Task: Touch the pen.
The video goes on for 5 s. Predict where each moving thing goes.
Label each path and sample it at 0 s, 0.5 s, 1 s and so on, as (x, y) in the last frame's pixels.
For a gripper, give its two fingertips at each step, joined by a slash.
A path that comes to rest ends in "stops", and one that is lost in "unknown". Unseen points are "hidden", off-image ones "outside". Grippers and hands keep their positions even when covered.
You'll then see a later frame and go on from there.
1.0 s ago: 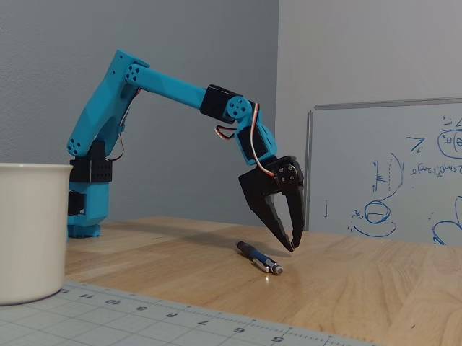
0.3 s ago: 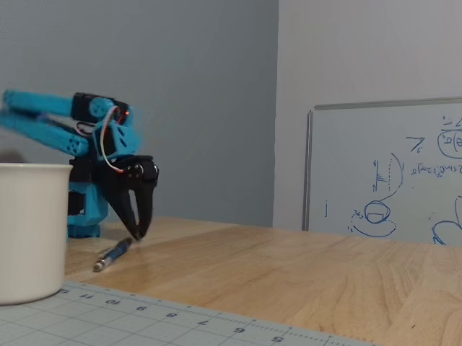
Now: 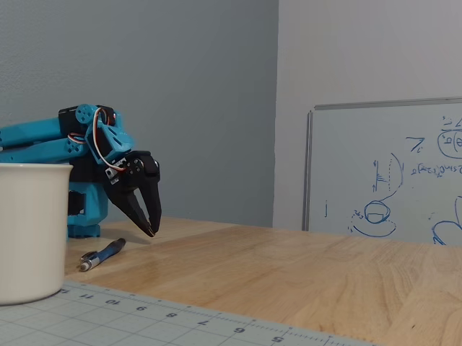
blue and silver pen: (103, 254) (97, 254) (97, 254) (97, 254) (97, 254) (98, 254) (105, 254) (115, 254) (122, 255) stops
black robot gripper: (152, 236)/(155, 233) (152, 236)/(156, 232) (166, 200)/(170, 196) (164, 190)/(167, 186) (120, 213)/(122, 213) (103, 238)/(105, 240) (101, 248)/(103, 249) (106, 249)/(108, 250) (120, 245)/(123, 244) (128, 241)/(131, 240) (122, 248)/(126, 248)

